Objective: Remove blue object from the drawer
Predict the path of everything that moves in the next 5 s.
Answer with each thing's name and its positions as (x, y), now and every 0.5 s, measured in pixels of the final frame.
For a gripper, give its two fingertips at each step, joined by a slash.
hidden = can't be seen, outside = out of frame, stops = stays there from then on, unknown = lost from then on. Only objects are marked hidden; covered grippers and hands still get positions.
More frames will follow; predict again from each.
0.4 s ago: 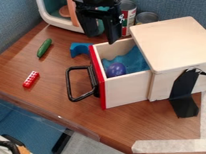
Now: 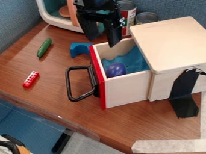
blue plastic egg: (116, 71) (116, 71) (116, 71) (116, 71) (115, 71) (115, 71) (113, 72) (110, 65) (89, 54) (64, 51) (42, 58)
black robot gripper: (92, 40)/(112, 46) (97, 46)/(118, 53) (103, 53)/(124, 60) (107, 59)/(128, 66) (107, 62)/(128, 69) (107, 66)/(128, 73) (110, 67)/(127, 73) (109, 60)/(125, 66) (89, 48)/(104, 53) (64, 45)/(78, 49) (41, 52)/(55, 56)

